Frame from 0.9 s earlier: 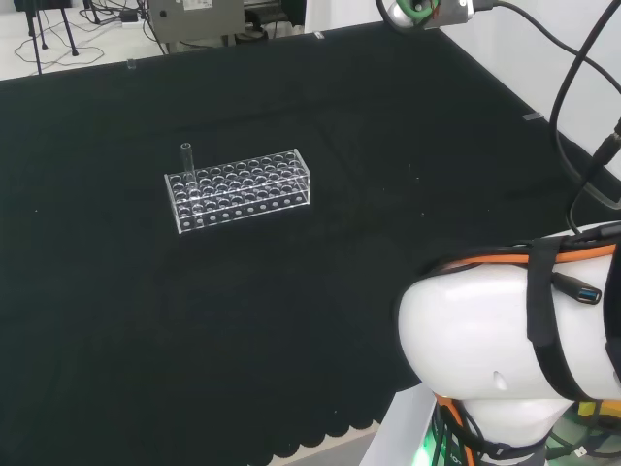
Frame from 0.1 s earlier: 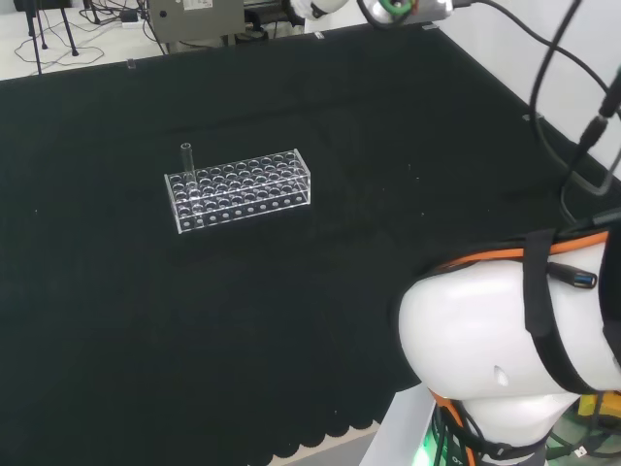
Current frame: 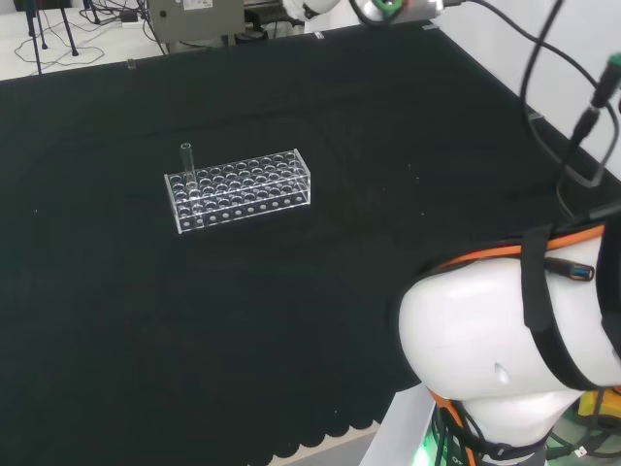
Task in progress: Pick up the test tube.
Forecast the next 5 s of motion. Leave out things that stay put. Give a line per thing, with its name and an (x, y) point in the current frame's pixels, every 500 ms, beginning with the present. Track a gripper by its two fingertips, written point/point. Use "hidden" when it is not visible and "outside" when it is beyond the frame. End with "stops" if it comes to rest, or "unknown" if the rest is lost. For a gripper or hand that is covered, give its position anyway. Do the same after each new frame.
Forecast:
white two-finger robot gripper: (290, 10)/(283, 0) (244, 15)/(239, 0) (211, 37)/(206, 0) (200, 62)/(194, 19) (189, 96)/(182, 56) (182, 125)/(173, 91) (186, 148)/(177, 116) (183, 166)/(174, 138) (187, 169)/(178, 144) (180, 166)/(173, 143) (171, 167)/(166, 146)

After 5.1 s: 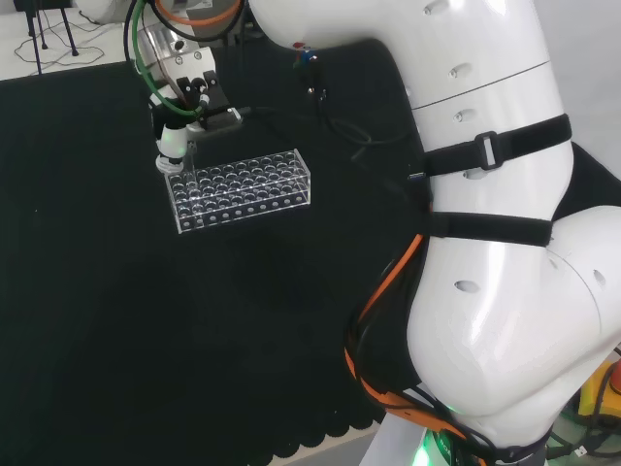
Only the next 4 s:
clear glass test tube: (193, 185) (193, 185) (193, 185) (191, 186) (191, 186) (186, 177) (186, 172) (183, 151) (182, 127)
white two-finger robot gripper: (169, 169)/(165, 148) (181, 165)/(177, 147) (183, 168)/(180, 151) (180, 173)/(179, 158) (183, 172)/(181, 158) (178, 163)/(177, 150) (178, 159)/(177, 146) (178, 140)/(177, 128) (178, 118)/(177, 105)

